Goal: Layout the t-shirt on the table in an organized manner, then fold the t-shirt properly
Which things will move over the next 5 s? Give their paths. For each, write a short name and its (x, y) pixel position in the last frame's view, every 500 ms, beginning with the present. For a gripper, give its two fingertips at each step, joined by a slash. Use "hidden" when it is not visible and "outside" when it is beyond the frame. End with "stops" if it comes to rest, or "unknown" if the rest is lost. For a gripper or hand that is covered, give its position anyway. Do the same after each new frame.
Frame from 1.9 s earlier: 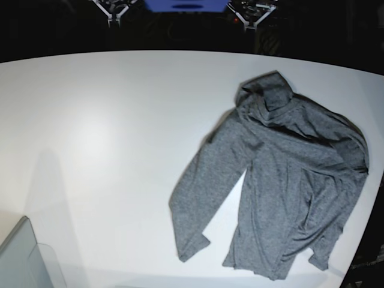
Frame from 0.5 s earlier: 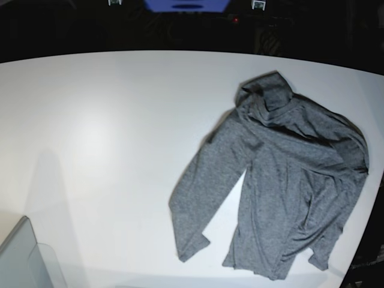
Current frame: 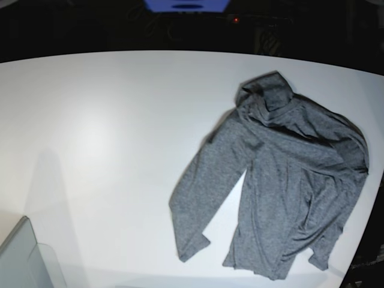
grey long-sleeved t-shirt: (277, 178) (277, 178) (277, 178) (277, 178) (277, 178) (277, 178) (275, 178) (255, 187) (230, 190) (224, 190) (223, 189)
robot's left gripper: outside (253, 1)/(253, 1) (258, 11)/(258, 11) (259, 51)/(238, 48) (254, 103)/(231, 101) (273, 106)/(252, 109) (242, 103)/(240, 103) (164, 152)/(162, 152) (98, 176)/(96, 175) (81, 164)/(66, 150) (203, 211)/(175, 205)
robot's right gripper: outside (109, 35)/(109, 35) (172, 69)/(169, 70) (219, 68)/(204, 76) (181, 75)/(166, 82) (159, 85)/(144, 91) (152, 88)/(136, 93) (64, 122)/(49, 121) (37, 128)/(23, 127) (37, 127)/(23, 126) (65, 127)/(51, 126)

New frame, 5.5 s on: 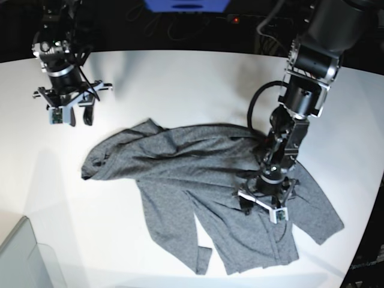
grey long-sleeved t-shirt: (222, 188) (222, 188) (233, 180) (245, 165) (251, 160) (255, 158) (255, 158) (255, 158) (257, 156) (255, 154) (244, 146)
robot's left gripper: (268, 207)/(245, 211) (288, 185)/(266, 188) (308, 155)/(285, 158) (325, 122)/(303, 128) (328, 108)/(306, 114) (328, 108)/(306, 115) (338, 162)/(316, 171) (327, 164)/(306, 173) (335, 152)/(315, 160) (336, 151)/(316, 159) (335, 146)/(315, 154)
robot's right gripper: (90, 121)/(76, 122) (105, 121)/(90, 122) (138, 117)/(123, 121) (164, 110)/(150, 114) (154, 143)/(142, 145) (114, 168)/(101, 169) (147, 141)/(133, 143) (177, 139)/(163, 143) (168, 173)/(155, 175) (172, 171)/(172, 171) (137, 163)/(136, 163)

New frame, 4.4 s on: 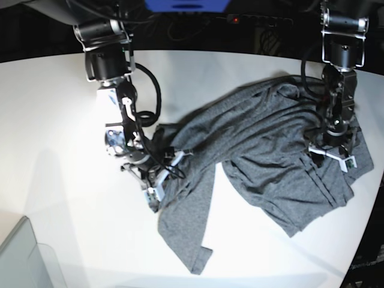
grey long-sleeved t-shirt: (257, 156) (246, 148) (234, 140) (219, 131) (201, 126) (179, 133) (175, 134) (175, 134) (174, 132) (174, 128) (174, 125)
robot's left gripper: (336, 151)/(315, 159) (336, 148)/(316, 156) (325, 138)/(304, 145) (318, 129)/(296, 135) (330, 132)/(310, 142) (329, 128)/(308, 138) (290, 196)/(265, 202) (221, 222)/(197, 226) (260, 189)/(237, 192) (272, 165)/(249, 167) (280, 188)/(257, 192)
robot's right gripper: (175, 173)/(168, 174) (150, 172)/(150, 172) (115, 116)/(114, 116) (82, 96)/(81, 96) (54, 110)/(53, 110) (19, 122)/(18, 122) (20, 118)/(19, 118) (22, 122)/(10, 115) (81, 187)/(68, 184) (122, 207)/(117, 205) (145, 194)/(141, 193)

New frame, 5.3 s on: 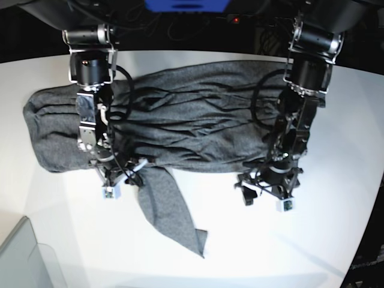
grey long-sleeved t-shirt: (175, 124) (175, 124) (177, 123) (179, 122) (179, 122) (179, 122) (180, 122) (183, 122) (181, 125) (184, 125) (187, 124)
robot's left gripper: (269, 198)/(246, 203) (275, 193)/(251, 198) (275, 198)/(251, 203) (269, 200)/(245, 206) (240, 200)/(217, 207) (225, 194)/(211, 197) (222, 210)/(222, 210) (276, 205)/(275, 205) (250, 247)/(250, 248) (287, 176)/(287, 177) (304, 159)/(296, 171)
robot's right gripper: (138, 182)/(133, 181) (160, 211)/(155, 211) (182, 186)/(177, 186) (197, 177)/(193, 178) (158, 175)/(154, 176) (150, 175)/(146, 176) (152, 173)/(147, 174) (151, 173)/(146, 173) (145, 172)/(140, 172) (140, 162)/(135, 162) (140, 157)/(136, 157)

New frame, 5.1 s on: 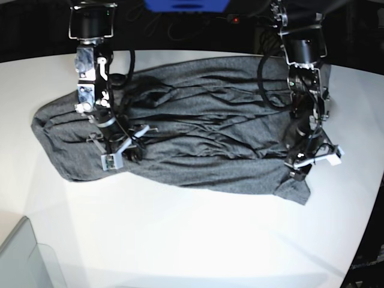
robot's left gripper: (305, 158)/(297, 172) (289, 180)/(278, 193) (294, 191)/(276, 199) (278, 198)/(257, 198) (288, 184)/(268, 180) (296, 183)/(277, 180) (311, 181)/(303, 182) (322, 165)/(316, 169) (294, 186)/(271, 184) (307, 182)/(286, 181) (301, 178)/(297, 178)

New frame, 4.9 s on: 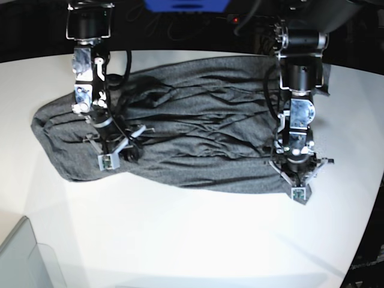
grey long-sleeved t-shirt: (188, 124) (191, 124) (192, 125) (192, 125) (192, 125) (188, 129) (185, 132) (183, 134) (181, 136) (177, 138) (176, 138)
robot's left gripper: (302, 177)/(293, 177) (326, 168)/(325, 168) (322, 174)/(322, 178) (347, 147)/(348, 151) (348, 140)/(349, 145) (337, 162)/(337, 166) (288, 182)/(285, 185) (274, 186)/(270, 189) (286, 206)/(281, 209) (282, 212)/(277, 214) (275, 156)/(270, 158)
robot's right gripper: (137, 157)/(132, 158) (137, 157)/(132, 157) (139, 151)/(135, 151) (138, 151)/(134, 151) (133, 169)/(128, 170) (115, 189)/(111, 189) (89, 224)/(85, 223) (91, 198)/(86, 197) (87, 182)/(83, 181) (63, 182)/(59, 181) (72, 175)/(68, 173)

